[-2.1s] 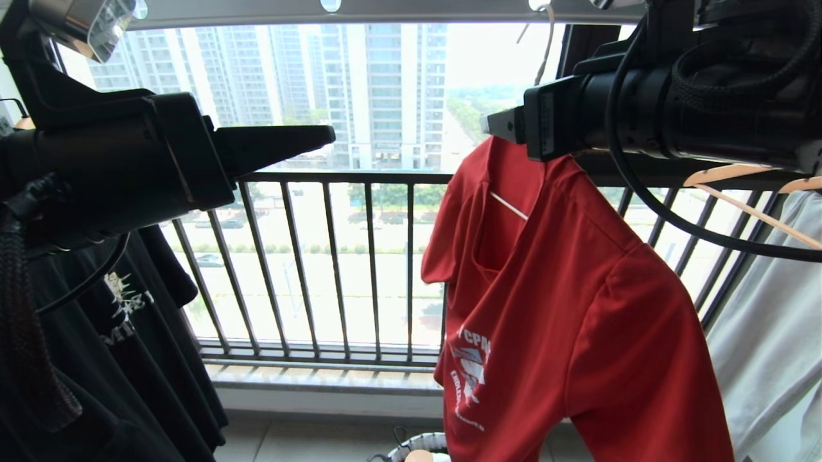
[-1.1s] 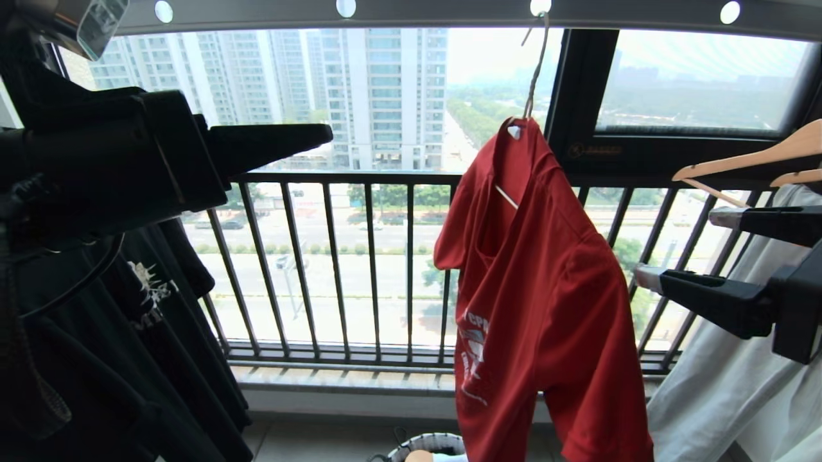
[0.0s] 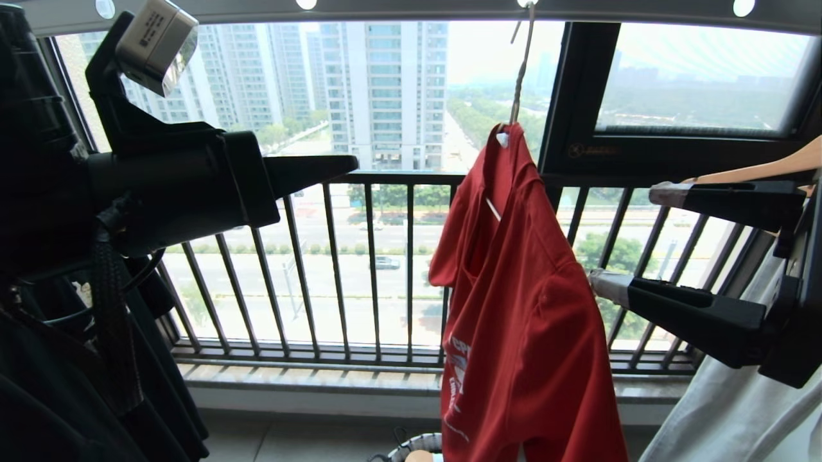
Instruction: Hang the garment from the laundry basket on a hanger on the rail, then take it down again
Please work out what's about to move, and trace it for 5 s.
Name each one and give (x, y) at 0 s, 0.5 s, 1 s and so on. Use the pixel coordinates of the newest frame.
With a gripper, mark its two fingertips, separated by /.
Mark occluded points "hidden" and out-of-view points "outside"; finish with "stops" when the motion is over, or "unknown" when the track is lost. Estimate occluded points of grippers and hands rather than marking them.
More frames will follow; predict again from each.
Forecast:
red T-shirt: (527, 317) (521, 315) (519, 313) (517, 312) (509, 314) (502, 315) (501, 316) (506, 315) (512, 313) stops
robot's left gripper: (352, 159)/(354, 159) (359, 172)/(361, 172) (327, 211)/(329, 210) (164, 298)/(165, 298) outside outside outside outside stops
robot's right gripper: (592, 272)/(652, 193) (653, 253)/(719, 186) (821, 212)/outside (509, 35)/(509, 35) outside outside outside outside outside outside outside

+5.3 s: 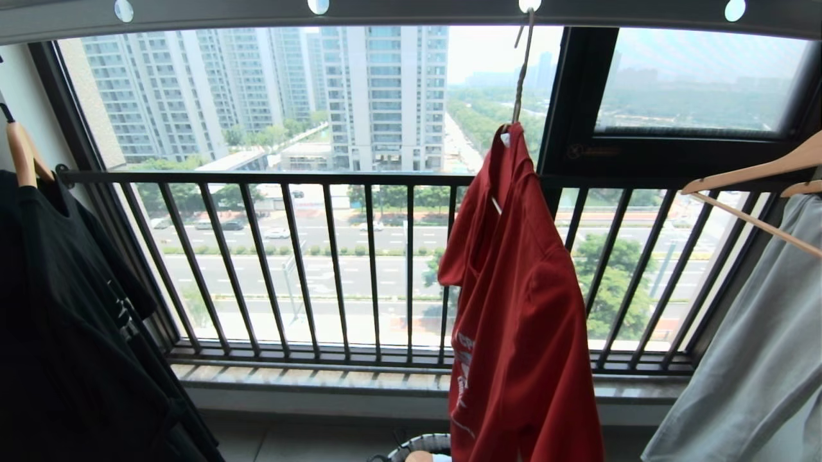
red T-shirt: (519, 316) (523, 315) (527, 315) (532, 314) (536, 313) (540, 312) (544, 313) (547, 314) (552, 313) (559, 307) (563, 304)
white wire hanger: (514, 172) (515, 171) (517, 171) (520, 171) (524, 171) (528, 171) (529, 171) (530, 172) (532, 171) (537, 169) (540, 168)
robot's right gripper: outside outside outside outside outside outside outside (748, 162)/(749, 161) (584, 104)/(622, 99) (535, 101)/(598, 85) (516, 94)/(586, 78)

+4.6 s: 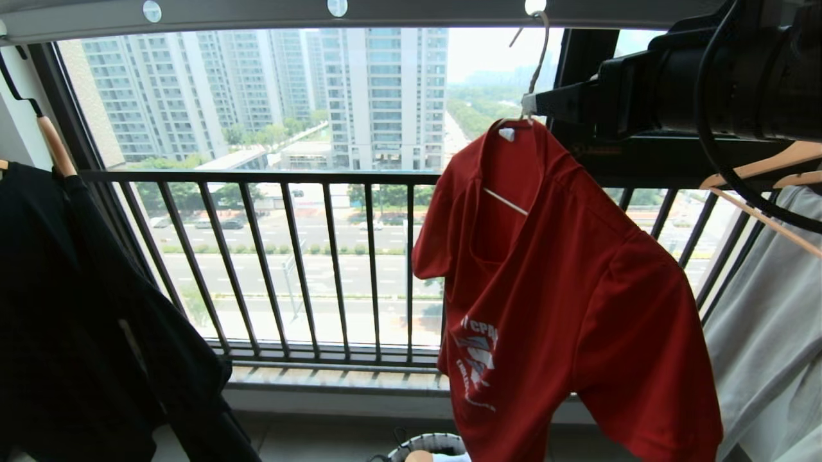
red T-shirt: (560, 305) (564, 303) (570, 302) (578, 297) (587, 292) (594, 286) (600, 275) (613, 274) (607, 280) (592, 303) (577, 332)
white wire hanger: (538, 168) (542, 168) (547, 168) (560, 164) (573, 160) (585, 154) (593, 140) (612, 133) (620, 136) (606, 166) (585, 204)
robot's right gripper: (529, 100)/(594, 83) (516, 99)/(585, 82) (507, 88)/(566, 74) (529, 88)/(535, 86) (534, 84)/(539, 83) (528, 69)/(533, 67) (534, 44)/(539, 43) (550, 13)/(556, 12) (563, 26)/(568, 27) outside (529, 113)/(534, 113)

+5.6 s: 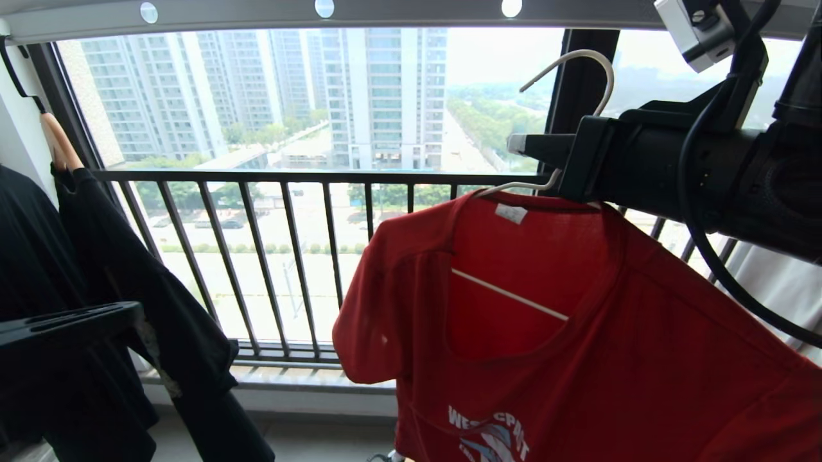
red T-shirt: (559, 366) (550, 375) (516, 382) (518, 385) (516, 385) (516, 383) (521, 377) (517, 373) (500, 365) (490, 359) (495, 358)
white wire hanger: (560, 250) (526, 268) (503, 284) (503, 287) (502, 289) (505, 284) (507, 278) (506, 272) (508, 269) stops
robot's left gripper: (143, 305)/(145, 306) (343, 261)/(369, 268) (351, 269)/(410, 288) (335, 268)/(405, 292) (342, 265)/(415, 289) (321, 253)/(397, 276) (324, 251)/(382, 270) (340, 248)/(345, 250) (307, 228)/(311, 229) (292, 233)/(295, 233) (329, 231)/(332, 230)
robot's right gripper: (515, 138)/(520, 139) (472, 168)/(476, 168) (450, 183)/(455, 183) (447, 185)/(452, 185) (442, 186)/(447, 186) (446, 179)/(451, 179) (451, 174)/(456, 174) (456, 174)/(461, 174) (460, 178)/(465, 178) stops

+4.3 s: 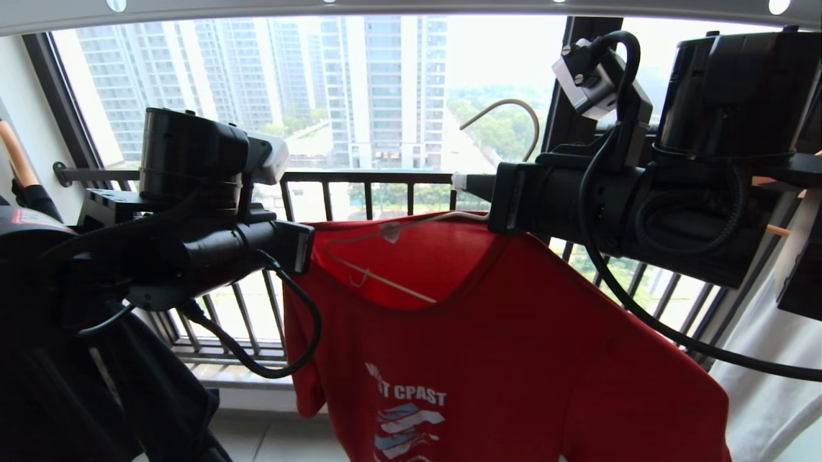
red T-shirt: (488, 359) (493, 358) (498, 357) (500, 359) (490, 366) (452, 400) (383, 398) (417, 399) (411, 408) (401, 419) (407, 423)
white wire hanger: (509, 267) (510, 266) (511, 264) (510, 253) (485, 238) (475, 219) (485, 225) (498, 232) (510, 232) (520, 228) (523, 226)
robot's left gripper: (293, 230)/(297, 230) (315, 230)/(318, 230) (337, 226)/(339, 225) (349, 256)/(352, 255) (384, 272)/(386, 272) (400, 288)/(403, 289) (407, 299)/(410, 300) (407, 304)/(410, 305) (400, 315)/(403, 316) (407, 343)/(410, 344) (403, 348)/(411, 353)
robot's right gripper: (463, 176)/(468, 176) (464, 177)/(469, 177) (464, 178)/(469, 178) (467, 163)/(472, 164) (460, 135)/(464, 136) (460, 111)/(464, 113) (473, 117)/(478, 118) (479, 132)/(484, 133) (495, 125)/(499, 126) (498, 126)/(503, 126) (501, 123)/(506, 123)

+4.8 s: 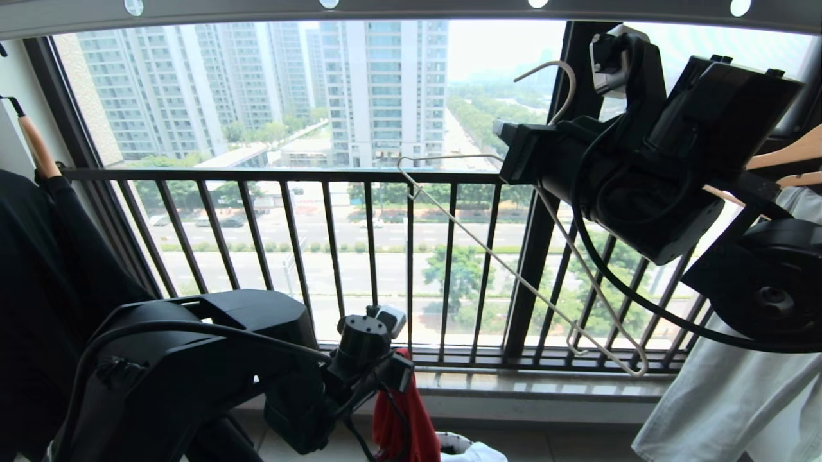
red T-shirt: (407, 421) (407, 425) (408, 427) (421, 453) stops
white wire hanger: (523, 226) (524, 226) (525, 226) (525, 226) (525, 229) (526, 238) (531, 239) (561, 215) (596, 195) (600, 178) (583, 162)
robot's left gripper: (405, 348)/(408, 349) (393, 350)/(416, 364) (384, 353)/(422, 371) (377, 359)/(426, 368) (383, 357)/(417, 363) (391, 328)/(393, 328) (372, 272)/(374, 272) (348, 229)/(351, 229) (336, 212)/(339, 212) (325, 200)/(327, 199) (313, 191)/(316, 191)
robot's right gripper: (500, 123)/(505, 124) (501, 123)/(506, 123) (502, 122)/(507, 123) (503, 123)/(507, 124) (502, 127)/(506, 127) (499, 139)/(504, 139) (498, 132)/(503, 132) (530, 101)/(536, 102) (571, 73)/(577, 74) (564, 54)/(570, 54) (531, 46)/(537, 45)

